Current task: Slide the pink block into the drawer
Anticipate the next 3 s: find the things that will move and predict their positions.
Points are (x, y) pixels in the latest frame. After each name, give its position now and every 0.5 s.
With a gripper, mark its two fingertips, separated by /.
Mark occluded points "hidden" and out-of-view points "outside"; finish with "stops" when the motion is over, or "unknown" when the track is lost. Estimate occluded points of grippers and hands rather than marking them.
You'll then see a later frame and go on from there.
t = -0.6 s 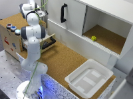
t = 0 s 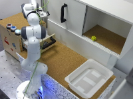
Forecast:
gripper: (37, 21)/(36, 21) (37, 22)/(37, 22) (39, 23)/(39, 23) (40, 23)/(40, 23) (43, 22)/(37, 22) (44, 24)/(37, 24) (45, 26)/(38, 27)

